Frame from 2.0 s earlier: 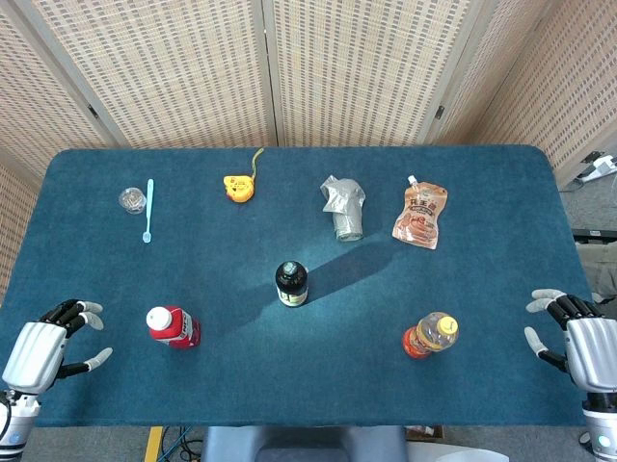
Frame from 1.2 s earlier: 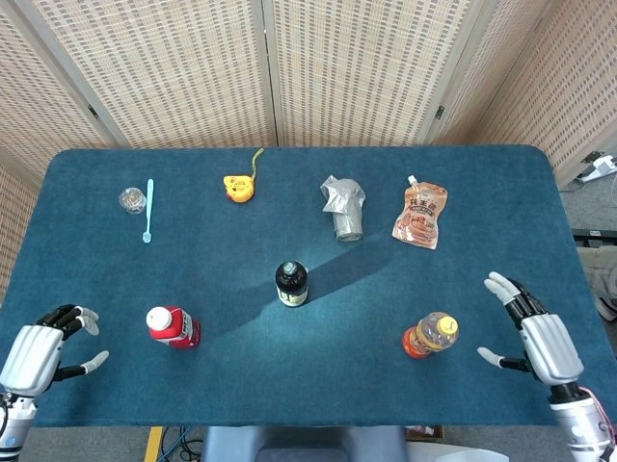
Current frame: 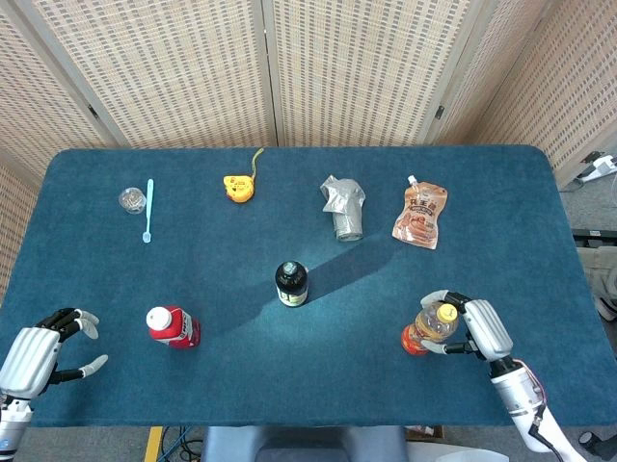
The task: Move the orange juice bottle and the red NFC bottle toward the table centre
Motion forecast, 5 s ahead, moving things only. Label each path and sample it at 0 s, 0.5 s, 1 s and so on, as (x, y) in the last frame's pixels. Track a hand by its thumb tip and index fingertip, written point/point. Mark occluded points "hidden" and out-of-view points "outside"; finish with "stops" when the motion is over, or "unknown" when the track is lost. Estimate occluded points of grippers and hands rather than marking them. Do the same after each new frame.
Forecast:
orange juice bottle with yellow cap: (428, 329) (420, 304) (409, 279) (390, 274) (383, 275) (379, 277) stops
left robot hand: (106, 357)/(96, 337) (106, 357)/(96, 337) (102, 355)/(92, 335) (100, 354)/(89, 336) (100, 353)/(89, 336) (100, 353)/(89, 336) (101, 354)/(89, 336) (103, 353)/(92, 334) (115, 355)/(106, 320) (136, 362)/(130, 294) (158, 354)/(154, 288)
right robot hand: (422, 342)/(421, 303) (413, 319)/(414, 280) (401, 291)/(403, 254) (382, 285)/(383, 249) (373, 285)/(374, 250) (369, 287)/(369, 253) (369, 292)/(367, 244) (389, 296)/(386, 228) (437, 311)/(438, 240) (495, 344)/(505, 272) (502, 354)/(513, 284)

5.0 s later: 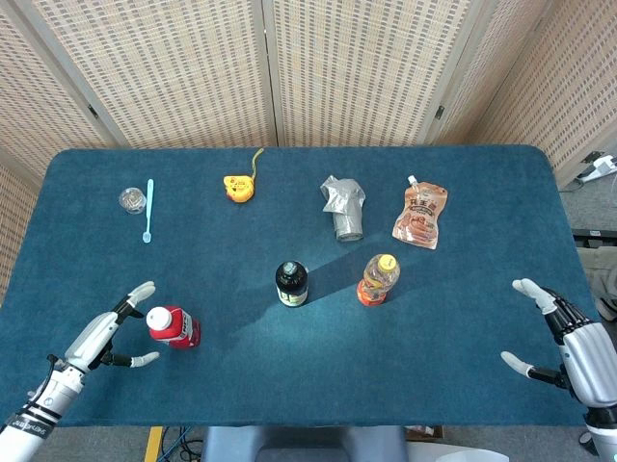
red NFC bottle with white cap: (174, 327) (174, 327) (174, 328) (184, 317) (198, 298) (207, 288) (210, 286) (208, 287) stops
left robot hand: (158, 354)/(154, 288) (175, 348)/(172, 284) (179, 343)/(179, 308) (192, 328)/(186, 292) (206, 311)/(201, 274) (216, 300)/(211, 264) (220, 297)/(214, 262) (217, 298)/(214, 255) (203, 301)/(198, 249) (165, 312)/(156, 253) (129, 343)/(123, 295)
right robot hand: (502, 354)/(513, 284) (503, 355)/(514, 286) (502, 358)/(512, 288) (501, 360)/(510, 291) (502, 358)/(512, 289) (505, 355)/(515, 286) (508, 355)/(517, 287) (509, 354)/(519, 285) (511, 350)/(522, 283) (522, 341)/(533, 280) (533, 339)/(546, 281)

